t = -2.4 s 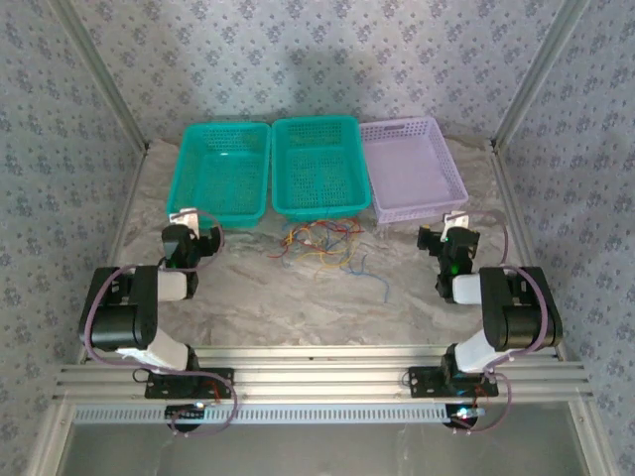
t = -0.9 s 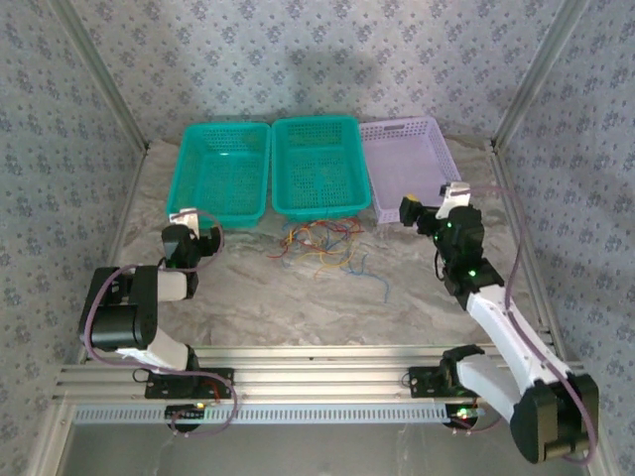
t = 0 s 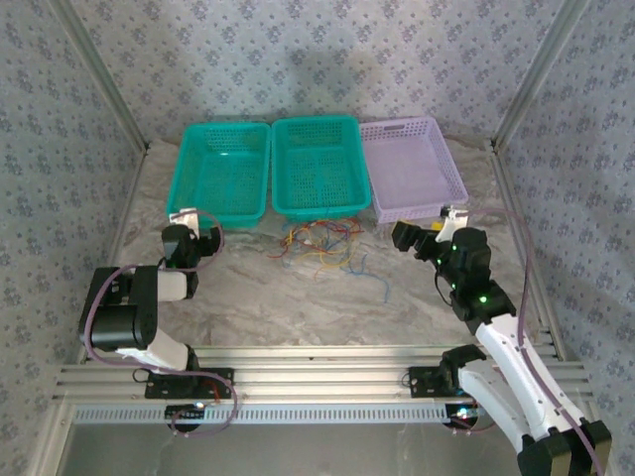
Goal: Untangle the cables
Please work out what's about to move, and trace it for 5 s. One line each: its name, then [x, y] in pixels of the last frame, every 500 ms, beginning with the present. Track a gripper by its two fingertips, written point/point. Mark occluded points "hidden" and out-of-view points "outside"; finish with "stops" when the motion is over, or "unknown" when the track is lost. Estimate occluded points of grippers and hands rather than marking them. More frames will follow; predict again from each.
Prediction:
red cable: [329, 232] [329, 232] [329, 232] [329, 232] [329, 232] [329, 232] [329, 232] [326, 233] [312, 245] [303, 252] [304, 250]
red cable: [310, 239] [310, 239] [310, 239] [310, 239] [310, 239] [310, 239] [310, 239] [306, 241] [295, 251] [289, 258] [290, 256]
yellow cable: [324, 253] [324, 253] [324, 253] [324, 253] [324, 253] [324, 253] [324, 253] [323, 254] [314, 263] [308, 271] [310, 271]
yellow cable: [314, 233] [314, 233] [314, 233] [314, 233] [314, 233] [314, 233] [314, 233] [311, 235] [300, 248] [294, 257] [299, 254]
blue cable: [355, 264] [355, 264] [355, 264] [355, 264] [355, 264] [355, 264] [355, 264] [355, 265] [347, 281] [340, 293] [341, 294]
blue cable: [311, 241] [311, 241] [311, 241] [311, 241] [311, 241] [311, 241] [311, 241] [307, 241] [288, 249] [276, 256] [278, 257]
robot's left gripper: [180, 229]/[214, 226] [176, 221]/[211, 218] [160, 217]/[194, 203] [182, 251]/[212, 230] [220, 263]/[253, 248] [243, 279]/[276, 270] [240, 284]/[272, 276] [237, 289]/[268, 280] [236, 293]/[267, 283] [246, 286]/[276, 275] [266, 281]/[297, 271]
robot's right gripper: [399, 222]/[431, 225] [387, 229]/[420, 231] [368, 243]/[402, 238] [351, 262]/[384, 254] [334, 264]/[360, 257] [323, 235]/[341, 231] [325, 228]/[336, 225] [325, 224]/[327, 224] [320, 227]/[320, 227] [311, 242]/[311, 241] [312, 243]/[312, 243]

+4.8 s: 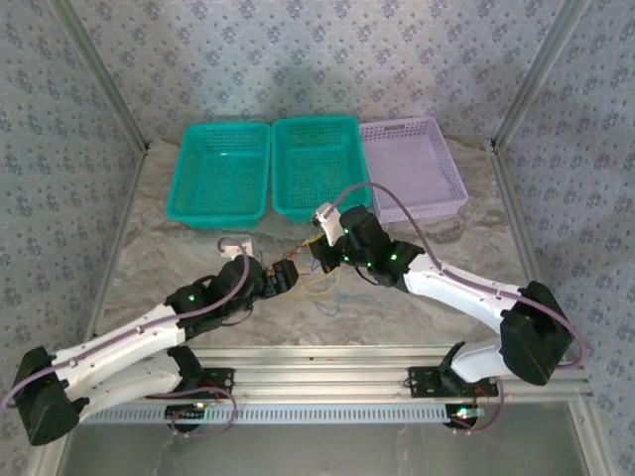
red cable: [304, 250] [304, 249] [304, 249] [308, 241] [312, 233] [316, 225] [321, 230] [333, 235] [333, 241] [328, 241] [318, 249]
red cable: [290, 257] [290, 256] [290, 256] [293, 252] [296, 247] [299, 243] [301, 245] [309, 244] [302, 251] [300, 258] [283, 283]
yellow cable: [310, 272] [312, 270] [310, 271] [314, 261] [318, 252] [322, 242] [329, 241] [337, 241] [336, 247] [325, 260] [313, 274]
yellow cable: [299, 255] [301, 254] [301, 254] [305, 249] [309, 244] [313, 239] [319, 240] [326, 239] [326, 245] [318, 256] [304, 272]
blue cable: [340, 295] [341, 293] [340, 294] [350, 270] [360, 247] [369, 223] [385, 212] [401, 217] [402, 223] [385, 234] [367, 246]
blue cable: [278, 257] [278, 257] [278, 257] [284, 252] [290, 248] [297, 243] [294, 240] [296, 238] [295, 241] [297, 252] [279, 271]
robot's left gripper: [262, 278]/[291, 268] [265, 283]/[295, 274] [272, 277]/[291, 270] [277, 272]/[281, 271] [267, 267]/[267, 267] [244, 272]/[244, 272] [224, 270]/[224, 270] [212, 258]/[212, 258] [215, 252]/[215, 252] [224, 251]/[248, 241] [274, 243]/[306, 238]
robot's right gripper: [310, 243]/[311, 243] [312, 240]/[312, 239] [310, 241]/[310, 241] [311, 240]/[311, 240] [328, 211]/[328, 211] [377, 184]/[377, 184] [410, 184]/[410, 184] [446, 191]/[446, 191] [437, 197]/[437, 198] [397, 197]/[398, 197] [357, 192]/[357, 192]

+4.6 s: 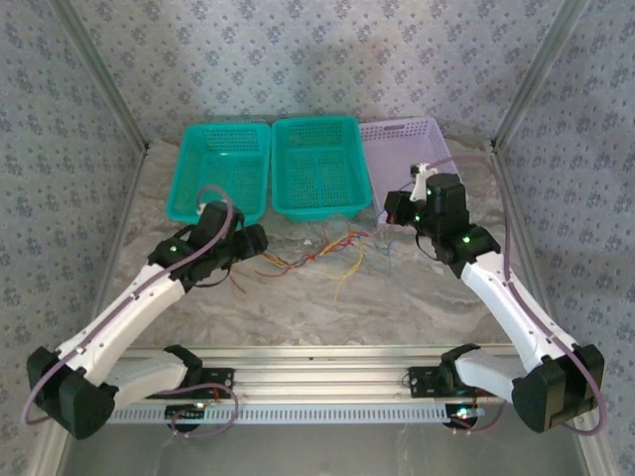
red cable: [327, 241] [315, 252] [311, 255] [312, 251] [302, 219] [292, 184] [280, 180] [279, 186] [287, 191] [300, 193] [300, 190]
red cable: [301, 260] [279, 289] [272, 303] [276, 302] [271, 262] [279, 226] [309, 221] [318, 228] [311, 236] [308, 241] [305, 239]
yellow cable: [322, 263] [310, 276] [308, 281] [312, 276] [313, 244] [307, 238] [319, 245] [326, 241] [318, 237] [315, 247] [312, 248]
yellow cable: [316, 259] [301, 276] [297, 283] [302, 279] [302, 245] [303, 216] [314, 217] [316, 224] [312, 228] [313, 234] [310, 234]
blue cable: [381, 236] [363, 248] [357, 252] [360, 247] [364, 225] [365, 212] [357, 219] [348, 232] [340, 245] [328, 259] [320, 260]
blue cable: [298, 255] [274, 275] [267, 287] [270, 286] [258, 256] [261, 231] [290, 220] [303, 226] [303, 245] stops
robot's left gripper: [233, 246]/[259, 237] [277, 240]/[308, 235] [287, 240]/[309, 239] [294, 244]/[313, 245] [297, 218]/[297, 218] [271, 157]/[271, 157] [254, 158]/[254, 158] [250, 171]/[250, 171] [266, 179]/[266, 179] [295, 179]/[295, 179] [287, 175]/[287, 175]
robot's right gripper: [388, 196]/[388, 196] [353, 195]/[353, 195] [349, 198]/[349, 198] [354, 189]/[354, 189] [365, 181]/[365, 181] [412, 202]/[412, 202] [420, 222]/[421, 222] [416, 228]/[419, 229] [376, 218]/[398, 218] [322, 224]/[344, 221] [324, 254]/[341, 247]

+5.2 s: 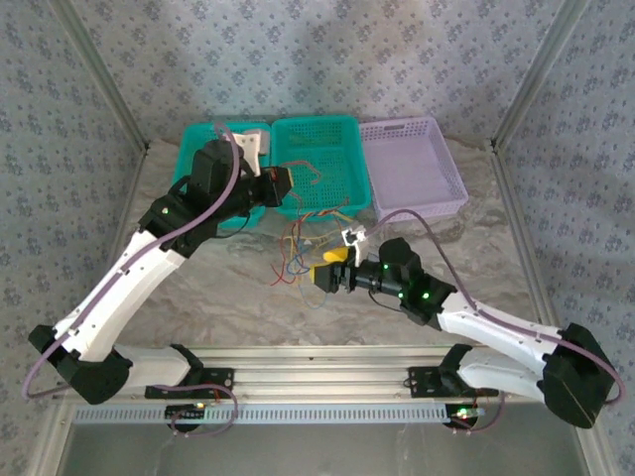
red cable: [299, 189] [301, 187] [292, 186] [274, 185] [257, 185] [250, 177] [221, 176] [251, 177] [296, 146] [309, 152] [314, 171]
red cable: [303, 238] [307, 237] [317, 239] [331, 244] [345, 249] [357, 243] [357, 268] [353, 270] [348, 271] [346, 271] [343, 272]
yellow cable: [311, 246] [311, 247] [312, 240] [313, 228] [315, 216] [323, 204] [333, 251] [331, 260] stops
yellow cable: [309, 233] [311, 233] [311, 228] [311, 218] [311, 209] [319, 201] [333, 253] [331, 263] [329, 264] stops
blue cable: [317, 259] [317, 259] [331, 260] [354, 261] [377, 263] [392, 257] [392, 270] [388, 273] [384, 274] [380, 276] [377, 278]
blue cable: [303, 247] [305, 247] [312, 246] [321, 245] [331, 244] [340, 235] [327, 247] [323, 252] stops
robot's left gripper: [289, 175]/[289, 175] [290, 174]/[290, 174] [293, 173]/[293, 173] [258, 171]/[258, 171] [225, 161]/[225, 161] [208, 154]/[208, 154] [188, 152]/[188, 152] [229, 146]/[229, 146] [271, 103]/[271, 103] [314, 120]/[314, 120] [306, 143]/[327, 143]
robot's right gripper: [310, 267]/[325, 256] [292, 273]/[308, 259] [294, 251]/[296, 250] [343, 239]/[343, 239] [386, 251]/[387, 251] [413, 255]/[414, 255] [418, 257]/[419, 257] [406, 255]/[407, 255] [396, 252]/[397, 252] [389, 252]/[390, 252] [384, 253]/[384, 253]

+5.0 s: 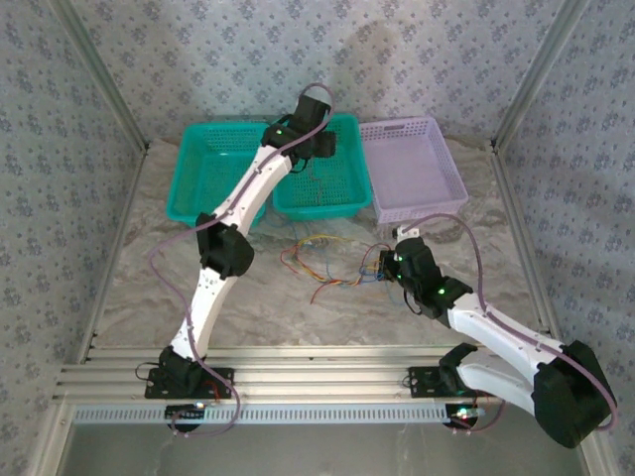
red cable: [343, 272] [343, 272] [343, 272] [343, 272] [343, 272] [343, 272] [343, 271] [343, 270] [342, 263] [332, 240] [345, 246]
yellow cable: [326, 259] [326, 259] [326, 259] [326, 259] [326, 259] [326, 259] [326, 258] [326, 258] [321, 252] [306, 227] [280, 234]
yellow cable: [325, 265] [325, 265] [325, 265] [325, 265] [325, 265] [325, 265] [325, 264] [325, 263] [317, 253] [296, 224] [267, 230]
blue cable: [377, 278] [377, 278] [375, 274] [375, 274] [375, 274] [375, 274] [375, 274] [375, 274] [373, 272] [377, 260] [378, 262]
blue cable: [321, 254] [321, 254] [321, 254] [321, 254] [321, 254] [321, 254] [324, 255] [327, 257] [322, 255] [280, 211] [273, 227]
robot's left gripper: [306, 143]/[327, 143] [312, 135]/[345, 138] [282, 206]/[315, 208] [278, 221]/[304, 218] [287, 229]/[307, 227] [285, 243]/[307, 243] [283, 248]/[302, 248] [287, 251]/[287, 251] [279, 237]/[279, 237] [237, 213]/[237, 213] [212, 216]/[212, 216]

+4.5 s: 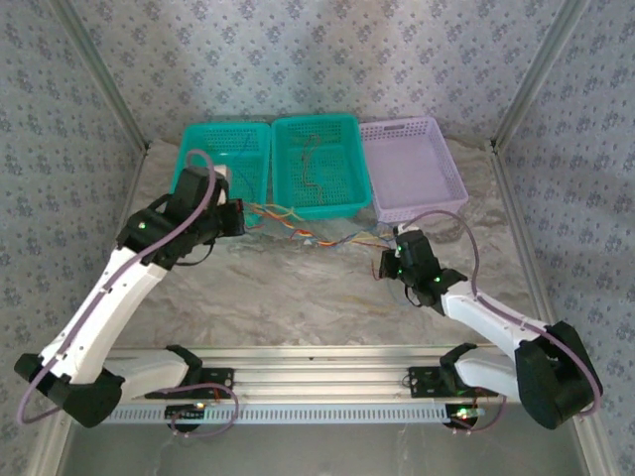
red cable: [332, 240] [345, 246] [357, 252] [373, 244] [390, 224] [356, 218] [343, 207] [338, 203] [332, 210] [326, 216] [323, 220]
yellow cable: [306, 227] [280, 234] [254, 241] [246, 242] [265, 258] [300, 263] [315, 263] stops
yellow cable: [296, 224] [267, 230] [239, 237] [228, 239] [250, 253] [284, 255] [296, 250] [295, 246] [297, 245] stops
blue cable: [377, 260] [378, 262] [379, 264] [384, 262] [391, 254] [389, 252] [385, 246] [378, 244] [370, 250] [361, 256] [355, 261]
blue cable: [280, 211] [273, 227] [267, 243] [261, 248] [273, 264] [310, 267] [328, 268] [330, 269] stops
robot's left gripper: [236, 213]/[236, 213] [211, 216]/[211, 216] [188, 209]/[188, 209] [166, 205]/[166, 205] [214, 224]/[214, 224] [264, 229]/[264, 229] [272, 219]/[292, 218] [267, 221]/[289, 220] [282, 222]/[307, 222] [299, 231]/[319, 234] [309, 231]/[312, 232]
robot's right gripper: [387, 255]/[387, 255] [390, 253]/[390, 253] [396, 252]/[397, 252] [413, 256]/[414, 256] [406, 230]/[407, 230] [389, 214]/[389, 214] [379, 202]/[379, 202] [369, 197]/[369, 197] [355, 213]/[355, 212] [349, 219]/[349, 219] [342, 227]/[342, 227]

